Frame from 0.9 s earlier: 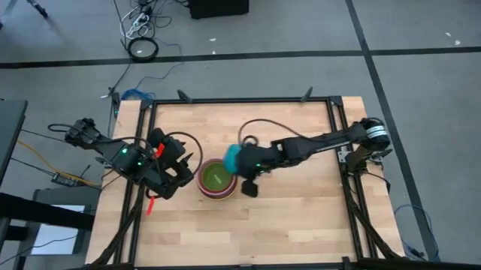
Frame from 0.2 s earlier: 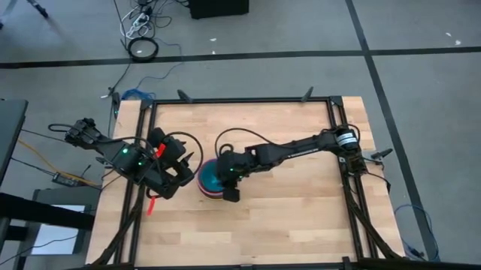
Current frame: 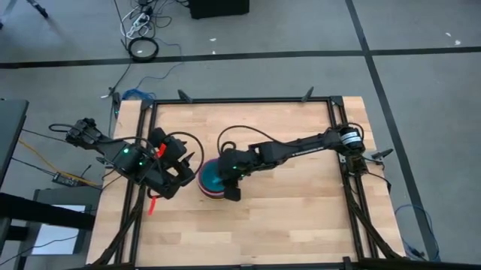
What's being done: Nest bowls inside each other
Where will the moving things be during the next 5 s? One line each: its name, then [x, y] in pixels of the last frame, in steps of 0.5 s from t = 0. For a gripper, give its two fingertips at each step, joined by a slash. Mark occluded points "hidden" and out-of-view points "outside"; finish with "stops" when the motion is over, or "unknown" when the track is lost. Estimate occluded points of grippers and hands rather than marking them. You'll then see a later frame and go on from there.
robot's left gripper: [187, 143]/[193, 152] [191, 142]/[198, 151] [208, 106]/[218, 114] [226, 86]/[233, 96] [225, 78]/[232, 88] [187, 97]/[192, 106] [186, 126]/[189, 134] [176, 127]/[177, 134] [164, 122]/[165, 129] [178, 133]/[181, 141] [184, 140]/[187, 148]
robot's right gripper: [217, 185]/[217, 178] [218, 186]/[217, 179] [258, 151]/[255, 141] [287, 137]/[286, 129] [304, 138]/[303, 130] [303, 142]/[302, 135] [294, 140]/[294, 133] [307, 136]/[306, 128] [305, 139]/[304, 132] [303, 146]/[302, 140] [297, 153]/[297, 148]

